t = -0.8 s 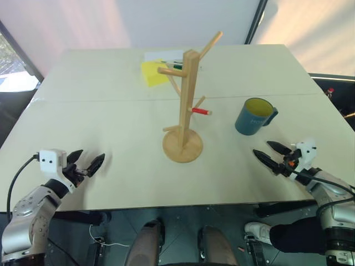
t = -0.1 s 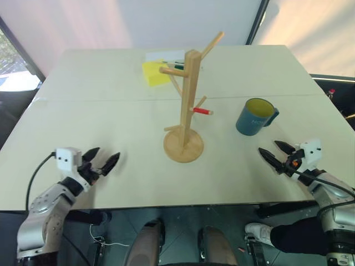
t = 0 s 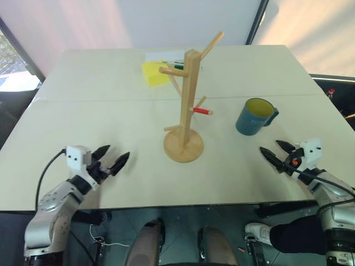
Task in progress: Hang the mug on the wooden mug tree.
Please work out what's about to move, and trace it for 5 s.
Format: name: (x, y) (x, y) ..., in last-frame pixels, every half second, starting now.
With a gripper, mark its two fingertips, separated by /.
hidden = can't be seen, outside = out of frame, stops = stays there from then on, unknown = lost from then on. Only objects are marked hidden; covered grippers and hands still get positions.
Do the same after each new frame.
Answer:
blue mug with green interior: (255, 116) (255, 116) (252, 115) (247, 114) (244, 116) (244, 120) (224, 131) (202, 137) (199, 137) (197, 132) (194, 133)
left gripper: (110, 145)/(130, 152) (155, 148)/(169, 168) (172, 150)/(185, 175) (172, 150)/(185, 175) (170, 149)/(183, 173) (167, 146)/(180, 170) (151, 136)/(166, 156) (144, 128)/(158, 147) (154, 127)/(167, 151) (159, 123)/(171, 148) (132, 117)/(150, 133)
right gripper: (260, 147)/(276, 140) (268, 135)/(287, 130) (266, 124)/(285, 120) (258, 118)/(274, 112) (257, 117)/(268, 112) (259, 117)/(263, 114) (239, 117)/(241, 113) (215, 116)/(217, 111) (212, 114)/(215, 109) (210, 112)/(211, 103) (239, 115)/(249, 105)

